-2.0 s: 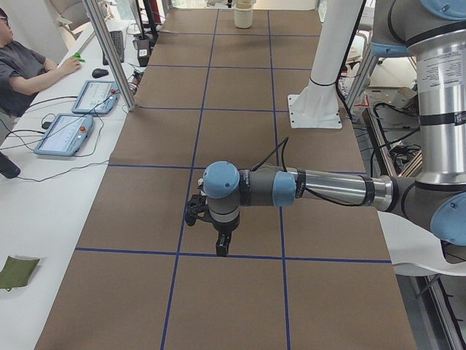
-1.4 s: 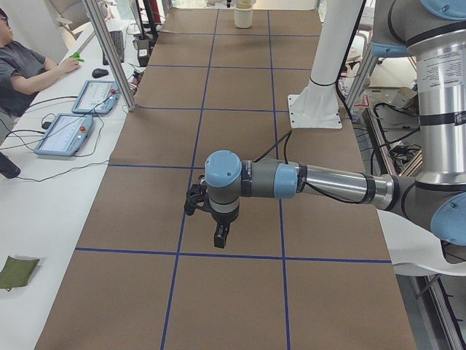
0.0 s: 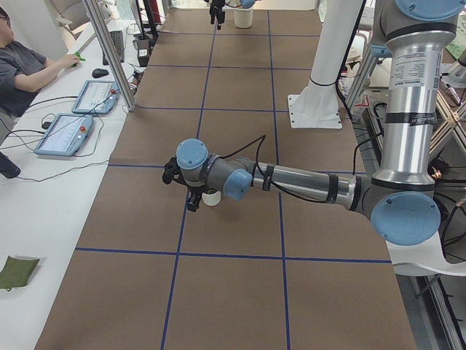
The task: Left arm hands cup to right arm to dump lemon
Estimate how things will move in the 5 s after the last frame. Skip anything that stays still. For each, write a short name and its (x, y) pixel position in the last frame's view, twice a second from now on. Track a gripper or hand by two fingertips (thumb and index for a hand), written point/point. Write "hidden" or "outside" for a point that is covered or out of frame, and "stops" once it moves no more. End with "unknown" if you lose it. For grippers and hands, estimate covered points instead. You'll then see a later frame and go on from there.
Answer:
white cup: (211, 193) (211, 193) (211, 192) (211, 188) (208, 177) (200, 145) (191, 113) (182, 81) (189, 75) (196, 71) (202, 67)
green-handled stick: (84, 46) (83, 46) (83, 46) (83, 46) (83, 46) (81, 45) (80, 43) (79, 42) (67, 38) (54, 33) (46, 30)
hand on the right: (74, 55)/(80, 59) (72, 55)/(79, 60) (71, 55)/(78, 60) (71, 56)/(78, 60) (71, 56)/(77, 60) (70, 56)/(77, 59) (70, 56)/(77, 59) (70, 55)/(76, 58) (63, 53)/(70, 56) (56, 51)/(64, 54) (52, 49)/(61, 52)
robot's left gripper: (196, 206)/(205, 185) (201, 203)/(206, 182) (206, 202)/(210, 185) (210, 195)/(210, 194) (207, 183)/(207, 182) (191, 146)/(191, 145) (180, 105)/(180, 104) (187, 83)/(187, 82) (194, 74)/(193, 74) (200, 72)/(199, 71) (208, 70)/(208, 69)
robot's right gripper: (219, 29)/(213, 24) (219, 33)/(213, 27) (219, 33)/(212, 27) (219, 33)/(212, 27) (216, 31)/(209, 25) (210, 37)/(201, 30) (205, 47)/(195, 40) (207, 57)/(196, 47) (213, 68)/(202, 57) stops

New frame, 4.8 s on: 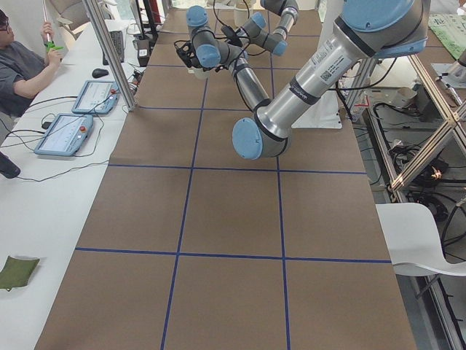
white cup: (200, 68) (204, 66) (207, 63) (209, 62) (209, 62) (209, 62) (206, 57) (201, 44) (198, 30) (212, 12) (222, 8)
robot's left gripper: (205, 70)/(204, 70) (211, 68)/(211, 68) (213, 66)/(213, 65) (215, 62)/(215, 62) (215, 62)/(215, 61) (216, 64)/(208, 54) (201, 76)/(192, 59) (190, 103)/(186, 85) (178, 135)/(182, 117) (172, 148)/(181, 132) (173, 147)/(181, 131)
robot's right gripper: (215, 71)/(205, 59) (215, 70)/(205, 59) (214, 70)/(204, 58) (214, 70)/(205, 58) (214, 70)/(205, 59) (213, 70)/(205, 59) (211, 71)/(204, 60) (205, 62)/(198, 53) (205, 42)/(199, 35) (219, 24)/(213, 17) (230, 17)/(225, 11)

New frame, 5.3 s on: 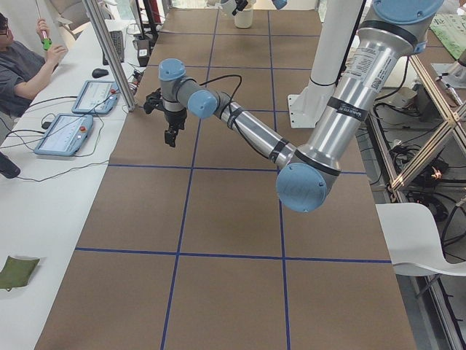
white cup: (229, 6) (235, 4) (240, 3) (244, 1) hidden hidden hidden hidden hidden hidden hidden
green-handled stick: (42, 29) (44, 29) (45, 29) (47, 29) (49, 29) (53, 30) (61, 30) (60, 31) (57, 30) stops
hand on the left: (40, 20)/(46, 24) (42, 21)/(47, 24) (43, 21)/(49, 25) (45, 21)/(51, 25) (47, 21)/(53, 24) (53, 23)/(59, 26) (60, 27)/(67, 29) (59, 28)/(65, 30) (56, 27)/(62, 29) stops
hand on the right: (52, 47)/(64, 47) (52, 48)/(62, 50) (51, 50)/(59, 52) (50, 52)/(58, 54) (51, 52)/(58, 54) (54, 53)/(62, 55) (59, 55)/(69, 57) (61, 55)/(71, 57) (60, 54)/(69, 57) (57, 52)/(66, 56) (57, 52)/(64, 55)
robot's left gripper: (173, 146)/(182, 130) (174, 145)/(182, 129) (174, 145)/(182, 129) (174, 144)/(182, 129) (174, 143)/(183, 127) (177, 137)/(186, 121) stops
robot's right gripper: (234, 13)/(230, 9) (239, 7)/(237, 8) outside/(241, 5) outside/(243, 3) outside/(245, 0) outside outside outside outside outside outside

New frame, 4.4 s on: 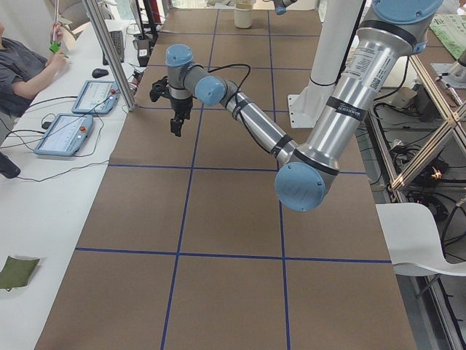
white cup: hidden hidden hidden (244, 2) (234, 3) (222, 7) (203, 20) (195, 38) (196, 57) (196, 71) (197, 74)
robot's left gripper: (178, 136)/(187, 120) (179, 136)/(188, 120) (180, 137)/(189, 121) (181, 139)/(189, 123) (182, 140)/(190, 124) (183, 140)/(191, 124) (189, 132)/(194, 117) (189, 108)/(187, 92) (183, 90)/(177, 75) (184, 80)/(177, 65) (194, 78)/(188, 63)
robot's right gripper: outside outside outside/(243, 1) (246, 5)/(241, 5) (243, 13)/(236, 9) (226, 11)/(219, 6) (207, 23)/(200, 17) (198, 45)/(191, 37) (195, 67)/(190, 56) (199, 81)/(195, 70) (199, 85)/(195, 74)

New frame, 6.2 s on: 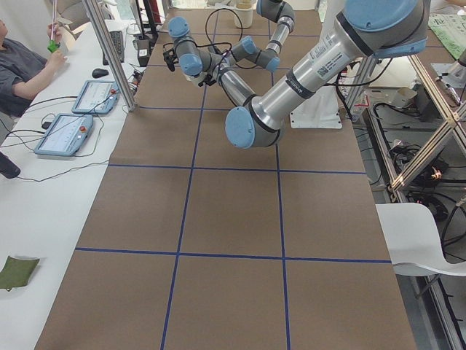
white cup: (197, 74) (197, 74) (197, 74) (197, 74) (197, 74) (197, 74) (197, 73) (196, 74) (192, 78) (188, 81) (185, 86)
hand on the left: (52, 26)/(58, 27) (55, 24)/(62, 26) (57, 23)/(65, 25) (55, 22)/(62, 25) (45, 22)/(52, 25) (41, 22)/(47, 25) (42, 22)/(48, 25) (43, 21)/(49, 24) stops
robot's left gripper: (197, 77)/(194, 72) (196, 76)/(194, 71) (196, 77)/(194, 72) (197, 79)/(195, 74) (198, 79)/(196, 75) (198, 78)/(198, 77) (198, 78)/(198, 77) (198, 78)/(197, 78) (197, 78)/(197, 78) (190, 83)/(190, 82) (186, 89)/(186, 89)
robot's right gripper: (199, 85)/(195, 73) (199, 85)/(195, 73) (199, 85)/(195, 73) (199, 84)/(194, 73) (198, 84)/(194, 73) (199, 84)/(194, 73) (200, 83)/(195, 69) (205, 79)/(199, 66) (213, 79)/(206, 66) (213, 71)/(206, 57) (202, 61)/(196, 49)

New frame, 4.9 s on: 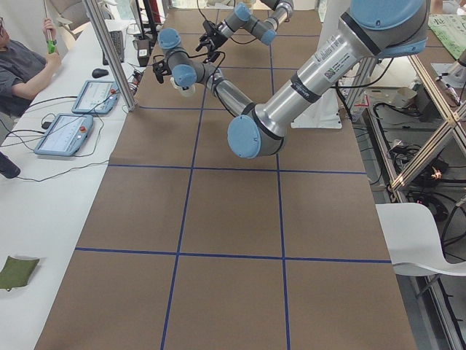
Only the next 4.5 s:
white cup: (184, 85) (188, 92) (196, 113) (206, 140) (207, 158) (207, 175) (208, 190) stops
green-handled stick: (49, 31) (49, 31) (49, 31) (50, 31) (55, 31) (60, 31) (65, 32) (74, 41) (78, 44) (79, 44)
hand on the left: (47, 20)/(52, 23) (47, 20)/(53, 23) (48, 20)/(53, 23) (49, 21)/(55, 23) (55, 22)/(61, 24) (60, 24)/(68, 24) (65, 26)/(73, 25) (62, 31)/(67, 27) (40, 35)/(38, 28) (18, 38)/(11, 28)
hand on the right: (51, 52)/(59, 55) (51, 52)/(58, 54) (51, 52)/(59, 53) (52, 52)/(60, 54) (54, 52)/(63, 55) (56, 53)/(66, 56) (59, 54)/(69, 58) (65, 57)/(74, 62) stops
robot's left gripper: (186, 89)/(186, 88) (189, 94)/(189, 94) (197, 117)/(197, 116) (206, 157)/(206, 156) (208, 183)/(208, 183) (203, 190)/(203, 189) (194, 195)/(200, 181) (182, 209)/(193, 191) (180, 252)/(193, 228) (193, 267)/(202, 240)
robot's right gripper: (203, 63)/(197, 51) (197, 46)/(193, 36) (194, 33)/(191, 22) (192, 23)/(189, 14) (193, 18)/(191, 11) (194, 15)/(192, 8) (196, 14)/(195, 7) (206, 9)/(204, 2) (215, 8)/(213, 2) (219, 8)/(217, 2)

